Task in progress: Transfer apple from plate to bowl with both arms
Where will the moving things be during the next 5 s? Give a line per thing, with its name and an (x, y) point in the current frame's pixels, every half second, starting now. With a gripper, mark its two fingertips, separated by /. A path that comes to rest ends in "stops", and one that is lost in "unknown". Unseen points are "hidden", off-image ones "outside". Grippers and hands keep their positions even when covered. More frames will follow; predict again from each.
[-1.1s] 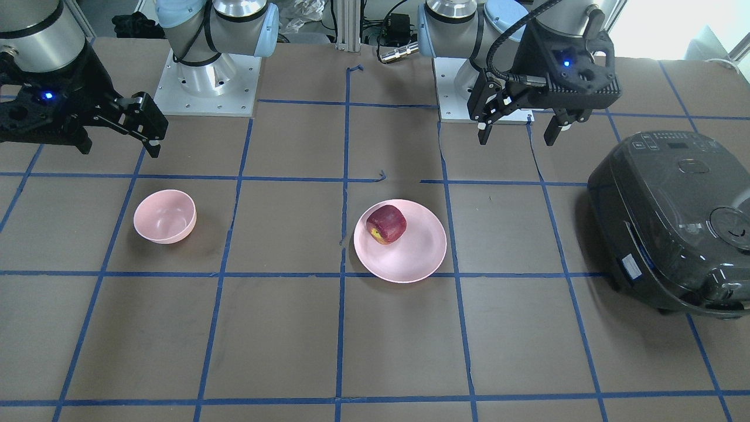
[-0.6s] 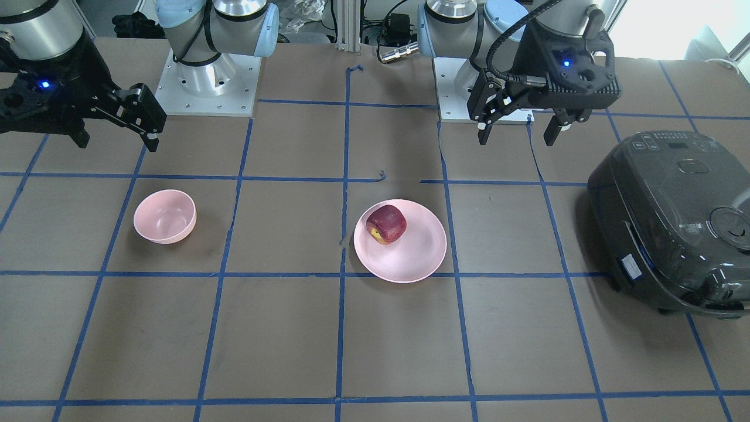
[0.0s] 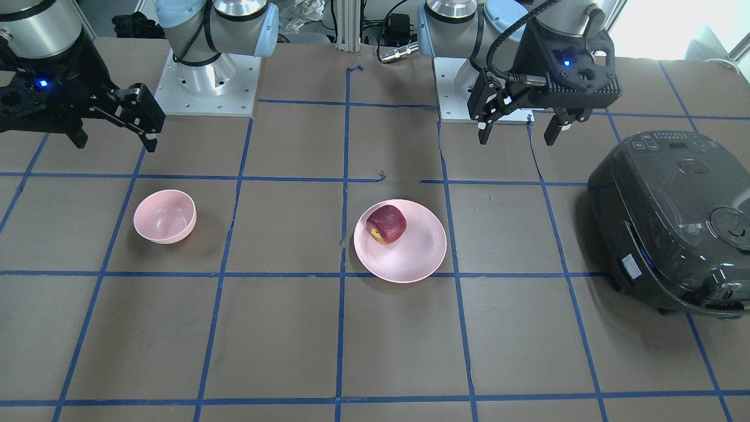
robot's left gripper: (544, 142)/(484, 141) (545, 141)/(485, 141) (549, 145)/(489, 145) (550, 143)/(490, 144) (517, 168)/(462, 171) (439, 188)/(395, 202) (405, 181)/(373, 205) (397, 195)/(371, 221) (396, 208)/(369, 233) (399, 213)/(375, 233) (398, 220)/(375, 235)
robot's right gripper: (152, 148)/(87, 144) (151, 149)/(87, 145) (150, 149)/(86, 145) (150, 149)/(86, 145) (150, 150)/(86, 146) (151, 149)/(87, 145) (146, 163)/(84, 159) (121, 200)/(70, 192) (147, 206)/(103, 201) (160, 213)/(121, 208) (148, 213)/(141, 212)

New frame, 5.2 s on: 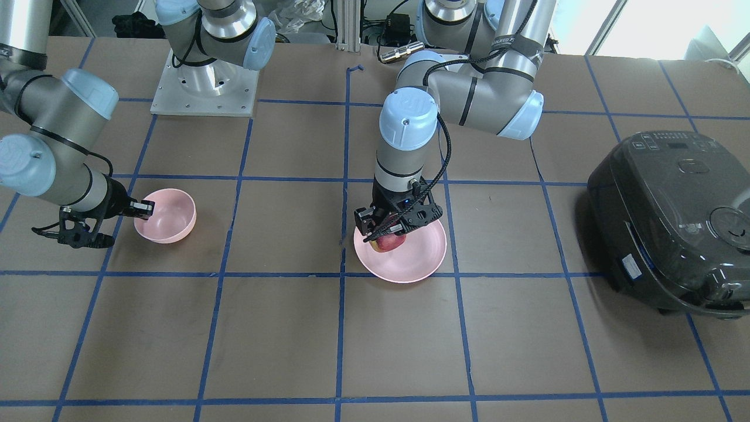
red apple: (388, 233) (382, 236) (377, 239) (358, 235) (326, 224) (294, 214) (286, 219) (281, 223) stops
small pink bowl: (164, 216) (207, 214) (250, 213) (274, 214) (277, 218) stops
robot's left gripper: (399, 225)/(373, 237) (400, 236)/(367, 237) (396, 238)/(362, 234) (391, 236)/(356, 232) (366, 224)/(331, 224) (312, 204)/(279, 208) (292, 211)/(261, 217) (294, 210)/(264, 217) (298, 208)/(257, 216) (309, 202)/(261, 206) (338, 160)/(283, 154)
robot's right gripper: (147, 215)/(144, 215) (167, 220)/(164, 220) (229, 214)/(227, 214) (260, 211)/(258, 211) (263, 219)/(244, 219) (208, 228)/(164, 223) (162, 222)/(117, 213) (160, 218)/(114, 208) (156, 212)/(109, 202) (137, 200)/(85, 190) (137, 181)/(79, 169)

